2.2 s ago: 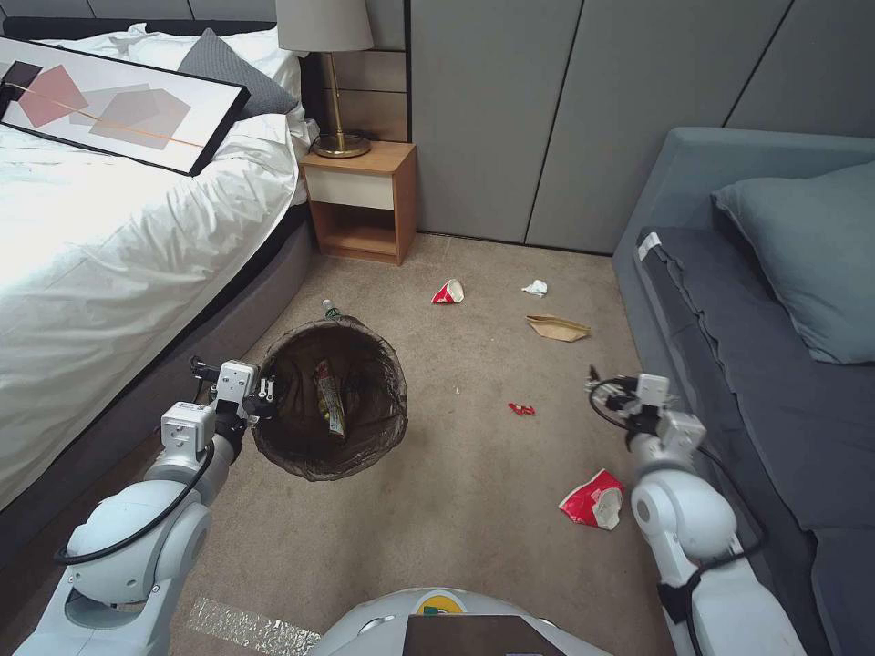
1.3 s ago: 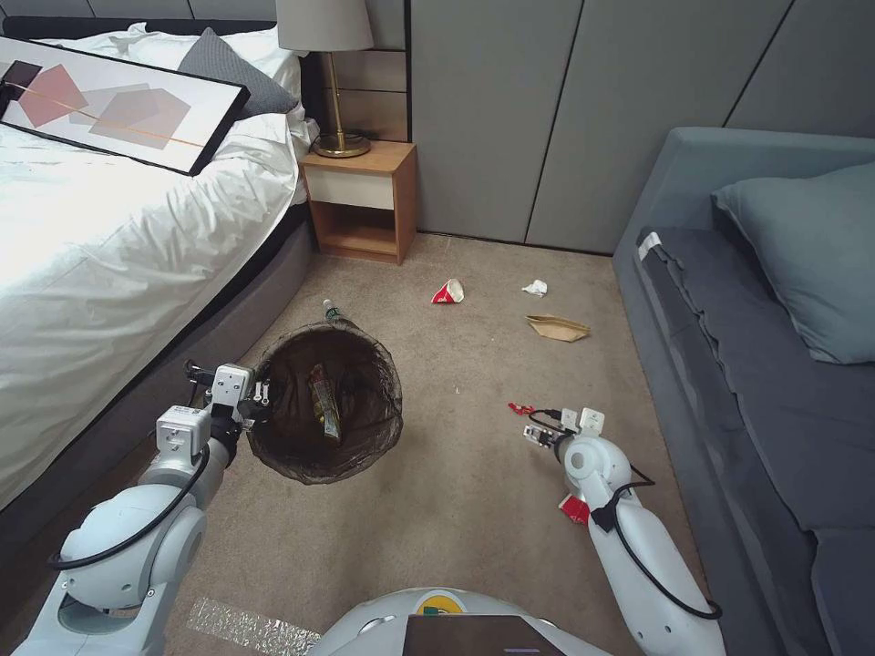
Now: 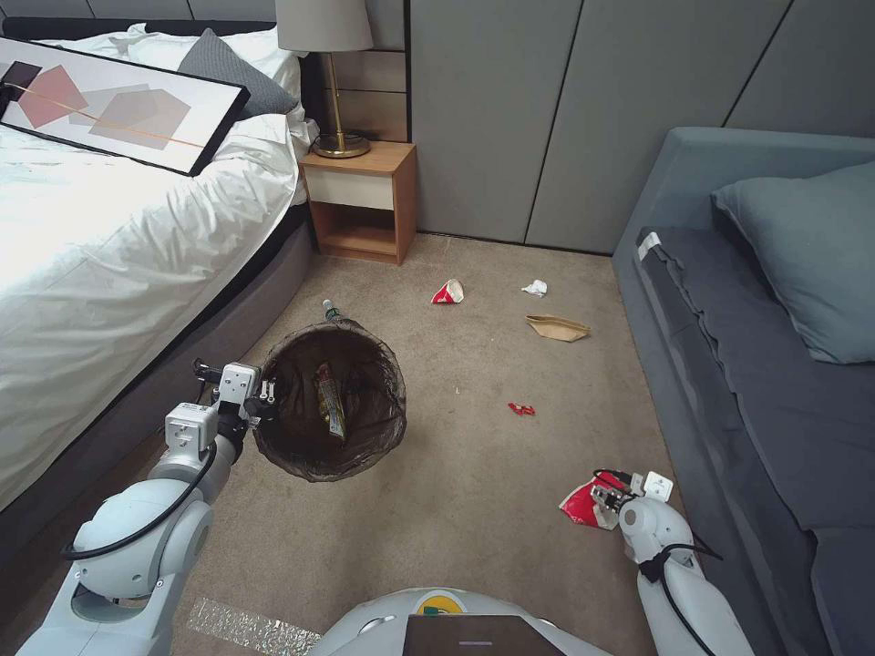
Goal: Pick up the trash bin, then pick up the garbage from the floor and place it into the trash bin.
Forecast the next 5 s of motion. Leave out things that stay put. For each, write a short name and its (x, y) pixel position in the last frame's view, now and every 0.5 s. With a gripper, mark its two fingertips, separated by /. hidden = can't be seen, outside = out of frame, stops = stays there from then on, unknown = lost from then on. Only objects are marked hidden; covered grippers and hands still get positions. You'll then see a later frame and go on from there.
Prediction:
large crushed red paper cup: (593, 500) (593, 502) (592, 500) (599, 492) (607, 484) (595, 442) (546, 359) (445, 341) (355, 360) (335, 382) (341, 406)
robot's right gripper: (647, 518)/(600, 490) (634, 527)/(588, 500) (621, 518)/(586, 500) (619, 508)/(609, 502) (624, 488)/(624, 488) (633, 456)/(633, 455) (564, 361)/(564, 361) (472, 313)/(472, 313) (359, 337)/(359, 337) (336, 375)/(336, 375) (344, 383)/(338, 388)

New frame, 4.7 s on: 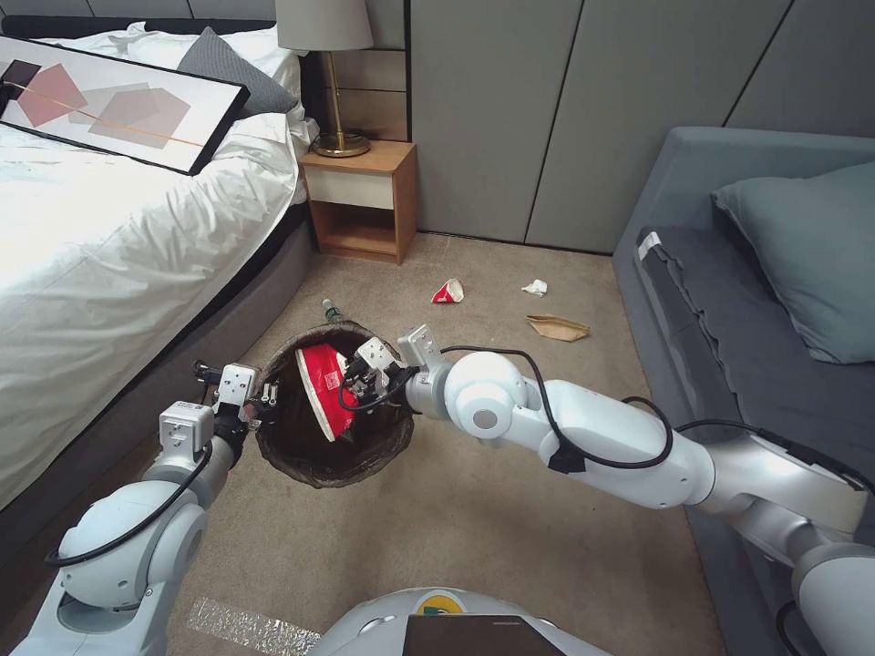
large crushed red paper cup: (327, 391) (350, 415) stops
small red candy wrapper: hidden hidden hidden hidden (521, 409) (521, 409) (521, 409) (523, 415) (526, 428) (529, 443) (533, 456)
robot's right gripper: (344, 384)/(343, 384) (345, 371)/(328, 384) (350, 353)/(308, 387) (413, 283)/(361, 315) (581, 270)/(531, 270) (669, 332)/(609, 321) (697, 343)/(633, 330) (693, 339)/(631, 325) stops

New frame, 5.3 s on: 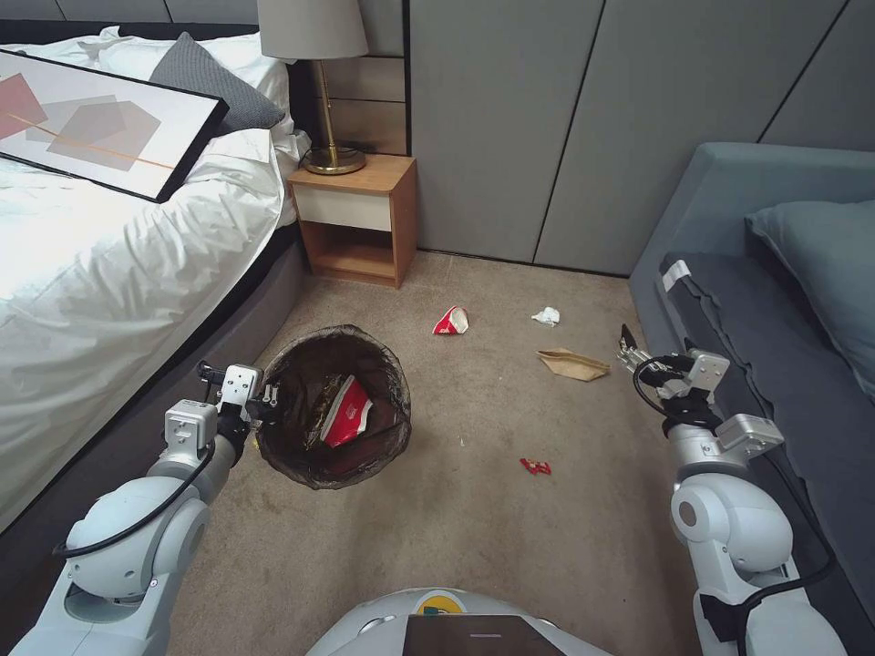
robot's right gripper: (690, 339)/(629, 325) (671, 341)/(611, 331) (597, 352)/(550, 352) (567, 392)/(524, 395) (569, 426)/(526, 427) (566, 453)/(523, 452) (559, 467)/(517, 466) (561, 469)/(519, 467) stops

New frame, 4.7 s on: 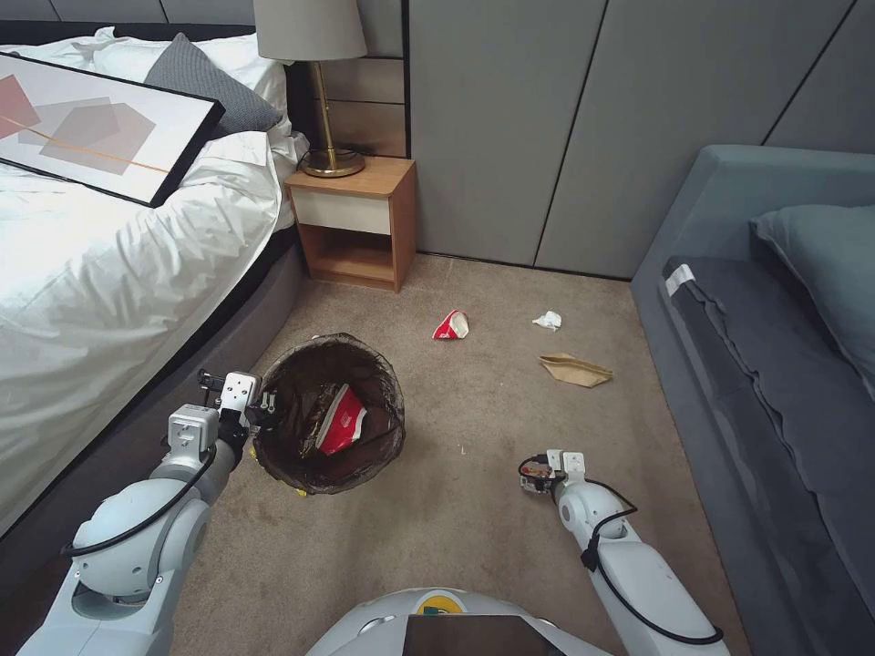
small red candy wrapper: (537, 476) (537, 476) (537, 476) hidden hidden hidden hidden hidden (493, 296) (368, 292) (303, 352)
robot's right gripper: (564, 476)/(523, 474) (561, 475)/(521, 473) (563, 476)/(523, 474) (551, 478)/(528, 477) (545, 478)/(538, 477) (544, 477)/(544, 477) (562, 460)/(561, 460) (563, 371)/(563, 371) (497, 293)/(497, 293) (364, 292)/(364, 292) (302, 363)/(302, 363)

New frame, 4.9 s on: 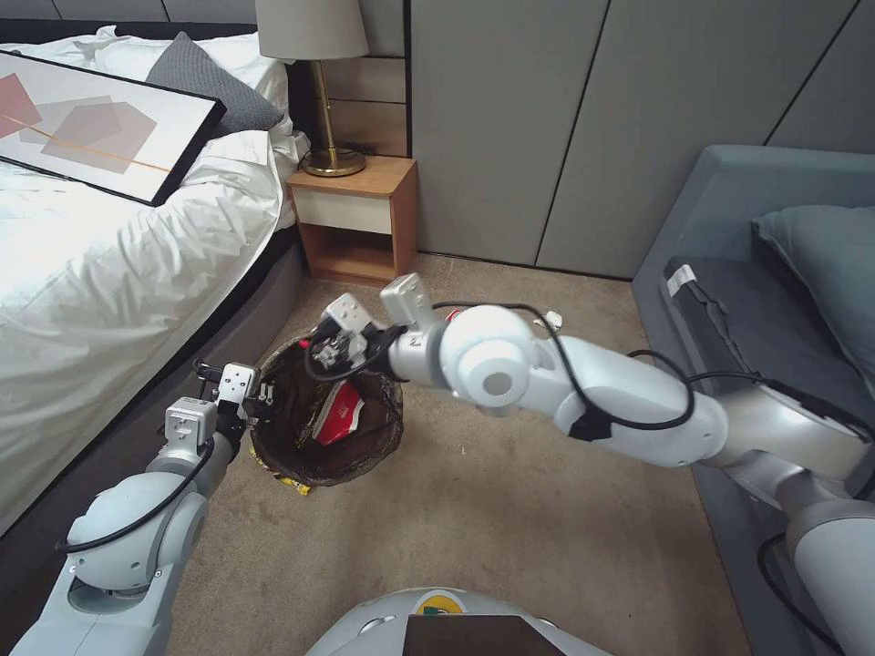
large crushed red paper cup: (338, 410) (336, 409) (335, 409) (335, 409) (337, 410) (342, 412) (344, 414) (347, 416) stops
small red candy wrapper: (305, 344) (294, 381) hidden (344, 439) (346, 440) (349, 441) (352, 444) (354, 446) (358, 449) stops
robot's right gripper: (311, 348)/(311, 348) (297, 389)/(297, 389) (308, 381)/(298, 389) (327, 364)/(292, 392) (353, 322)/(305, 355) (468, 244)/(419, 255) (666, 286)/(605, 284) (712, 384)/(650, 364) (706, 410)/(644, 390) stops

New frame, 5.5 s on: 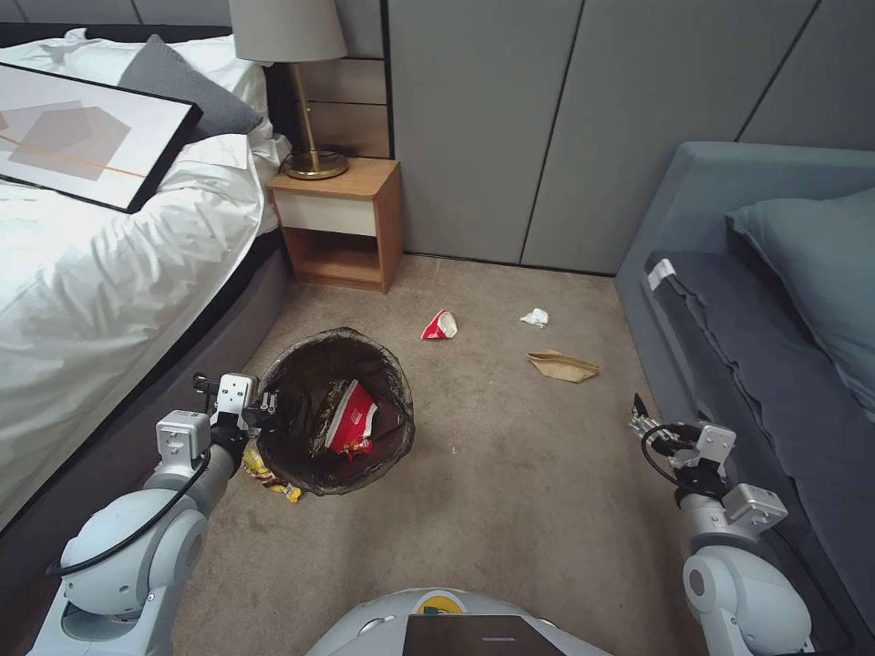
robot's right gripper: (703, 413)/(641, 395) (703, 416)/(641, 397) (701, 414)/(640, 395) (702, 411)/(641, 392) (702, 410)/(641, 391) (702, 410)/(641, 391) (701, 412)/(641, 393) (700, 410)/(640, 391) (699, 400)/(636, 387) (616, 414)/(571, 395) (568, 451)/(533, 424)

